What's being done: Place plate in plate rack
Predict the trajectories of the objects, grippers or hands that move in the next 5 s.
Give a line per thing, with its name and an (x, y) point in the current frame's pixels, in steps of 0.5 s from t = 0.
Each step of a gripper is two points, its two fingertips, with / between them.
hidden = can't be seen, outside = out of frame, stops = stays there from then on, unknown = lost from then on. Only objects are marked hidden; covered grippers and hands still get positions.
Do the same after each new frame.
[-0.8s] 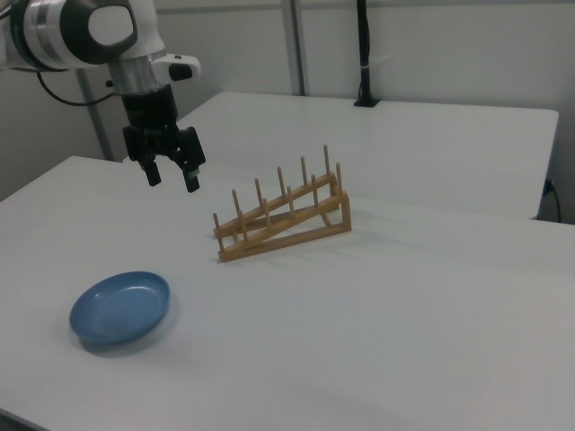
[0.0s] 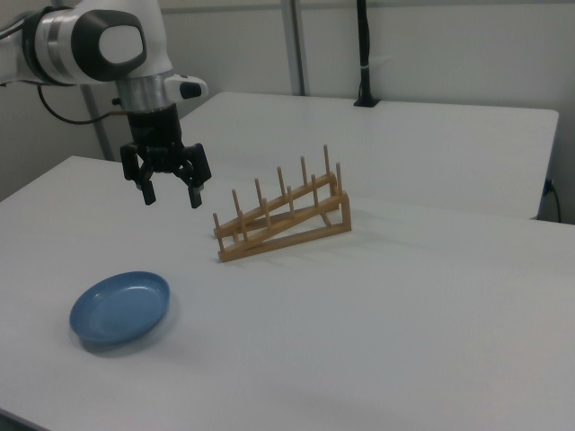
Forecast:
blue plate: (119, 308) (119, 308) (119, 308) (119, 308) (121, 305) (123, 299) (128, 288) (145, 239) (165, 194) (202, 168) (239, 142)
gripper: (196, 207)/(154, 204) (196, 208)/(154, 205) (193, 227)/(150, 226) (179, 277)/(139, 278) (175, 305)/(149, 305) (168, 310)/(161, 310) (173, 279)/(172, 280) (181, 246)/(179, 246) (202, 181)/(200, 181) (235, 140)/(233, 140) (261, 120)/(260, 121)

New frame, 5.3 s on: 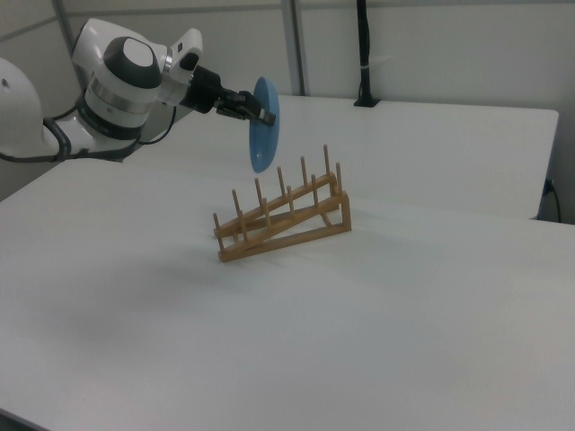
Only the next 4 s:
blue plate: (264, 125) (271, 143) (276, 160) (276, 172) (277, 181) stops
gripper: (274, 121)/(273, 121) (279, 132)/(278, 132) (285, 153)/(284, 154) (283, 158)/(276, 162) (272, 147)/(255, 146) (236, 170)/(220, 158) (186, 179)/(155, 170) (192, 184)/(151, 181) unknown

